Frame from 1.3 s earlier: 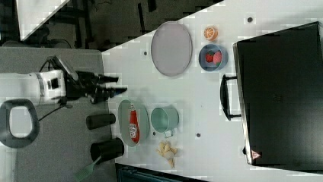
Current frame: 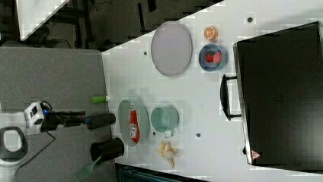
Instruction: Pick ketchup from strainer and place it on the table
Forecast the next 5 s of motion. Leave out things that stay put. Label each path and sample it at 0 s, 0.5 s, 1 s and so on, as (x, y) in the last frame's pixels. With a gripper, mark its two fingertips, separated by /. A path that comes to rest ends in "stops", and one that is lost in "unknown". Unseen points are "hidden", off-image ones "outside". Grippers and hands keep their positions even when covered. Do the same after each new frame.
red ketchup bottle: (134, 125) (134, 125) (134, 125) (134, 125) (134, 125) (133, 127) (125, 126) (116, 115) (107, 104) (113, 96) (146, 92)
black robot gripper: (93, 120)/(86, 114) (101, 129)/(94, 127) (111, 132)/(105, 132) (123, 130)/(117, 129) (134, 128)/(129, 127) (137, 131)/(130, 130) (128, 131)/(121, 128) (119, 121)/(112, 118) (111, 111)/(103, 107) (118, 103)/(110, 99) (151, 100)/(144, 95)

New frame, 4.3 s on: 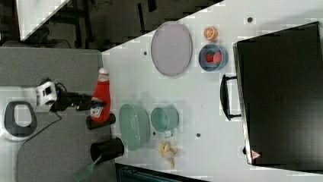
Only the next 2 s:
red ketchup bottle: (101, 98) (134, 93) (162, 93) (180, 99) (198, 104)
black robot gripper: (105, 104)/(98, 100) (139, 101)/(132, 96) (165, 101)/(158, 96) (181, 105)/(173, 101) (196, 108)/(188, 106)

